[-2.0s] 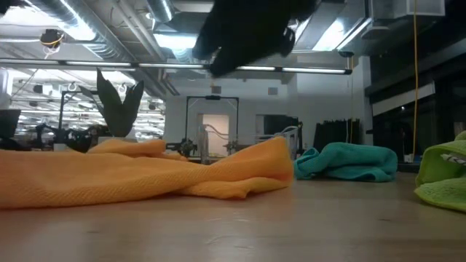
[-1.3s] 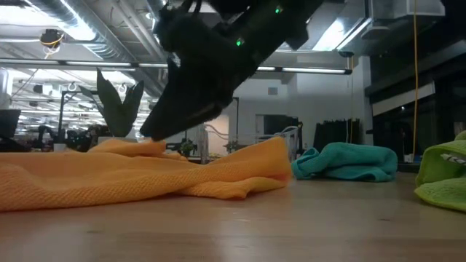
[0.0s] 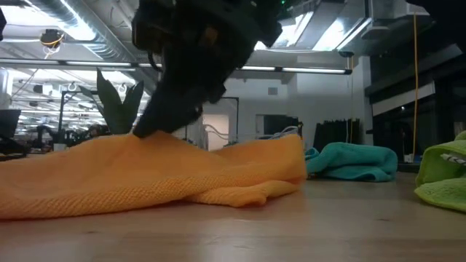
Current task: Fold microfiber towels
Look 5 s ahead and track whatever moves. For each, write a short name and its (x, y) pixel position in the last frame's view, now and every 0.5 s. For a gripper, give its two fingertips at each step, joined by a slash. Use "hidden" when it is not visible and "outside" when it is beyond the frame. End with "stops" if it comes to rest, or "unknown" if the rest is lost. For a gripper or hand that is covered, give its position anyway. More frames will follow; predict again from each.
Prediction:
orange microfiber towel: (142, 175) (149, 176) (156, 177) (164, 179) (174, 182) (184, 185) (190, 185) (195, 184) stops
robot's right gripper: (138, 138)/(137, 147) (155, 155)/(154, 159) (154, 152)/(151, 160) (139, 94)/(129, 120) (169, 47)/(142, 109) (150, 109)/(150, 121) (211, 121)/(201, 144) (234, 108)/(205, 136) (129, 62)/(126, 98) (99, 86)/(100, 109) (206, 180)/(175, 183)

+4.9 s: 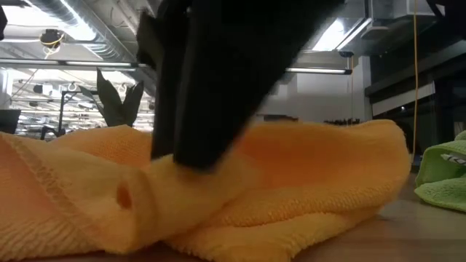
orange microfiber towel: (197, 186) (197, 186) (197, 187) (197, 188) (193, 191) (191, 191) (185, 179) (161, 122) (153, 55) (167, 55) (131, 153)
robot's right gripper: (201, 175)/(171, 178) (219, 174)/(184, 178) (301, 131)/(221, 174) (200, 152)/(168, 166) (366, 182)/(248, 203) (360, 219)/(243, 222) (282, 198)/(259, 200) outside outside outside (239, 91)/(239, 91)

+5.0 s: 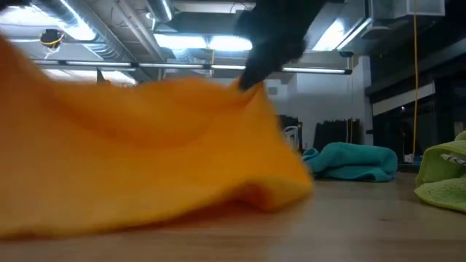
orange microfiber towel: (131, 153) (161, 116) (191, 80) (150, 124) (127, 154) (130, 159) (145, 175) (149, 180) stops
robot's right gripper: (239, 91)/(239, 91) (234, 35)/(234, 35) outside (248, 91)/(248, 90) (229, 117)/(229, 117) (267, 145)/(267, 144) (287, 147)/(278, 148) (332, 55)/(308, 89) (296, 5)/(299, 30) (271, 12)/(282, 26) (245, 41)/(260, 52)

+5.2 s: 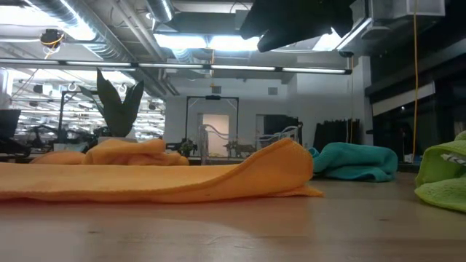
robot's right gripper: (240, 40)/(256, 51) (240, 41)/(253, 52) (255, 78)/(261, 90) (250, 87)/(257, 96) (244, 88)/(257, 100) stops

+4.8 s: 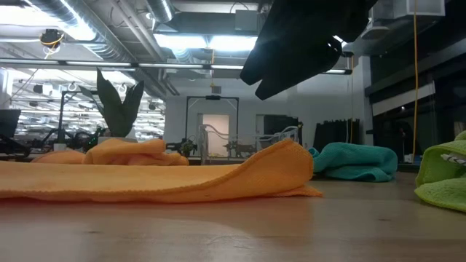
orange microfiber towel: (149, 180) (148, 180) (148, 180) (148, 180) (148, 180) (148, 180) (147, 180) (146, 159) (142, 132) (138, 144) (139, 160)
robot's right gripper: (244, 86)/(257, 100) (244, 86)/(257, 100) (244, 86)/(257, 100) (249, 88)/(257, 101) (277, 130)/(266, 130) (291, 170)/(275, 159) (286, 196)/(279, 186) (276, 149)/(276, 149) (245, 52)/(245, 52) (235, 89)/(236, 89) (239, 115)/(239, 115)

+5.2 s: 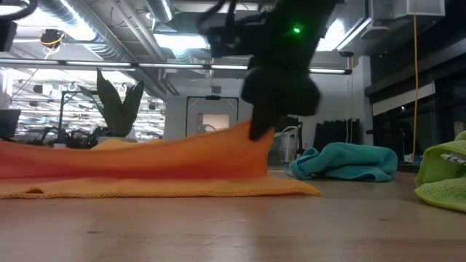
orange microfiber towel: (140, 169) (139, 174) (138, 179) (138, 180) (138, 180) (124, 182) (102, 186) (87, 186) (87, 186) (69, 196) (55, 204)
robot's right gripper: (252, 141)/(252, 141) (271, 162)/(271, 161) (286, 176)/(281, 167) (297, 129)/(285, 131) (64, 58)/(96, 79) (94, 153)/(122, 158) outside/(17, 237) (65, 160)/(70, 172) (63, 107)/(88, 112) (29, 215)/(59, 209) (35, 185)/(45, 189)

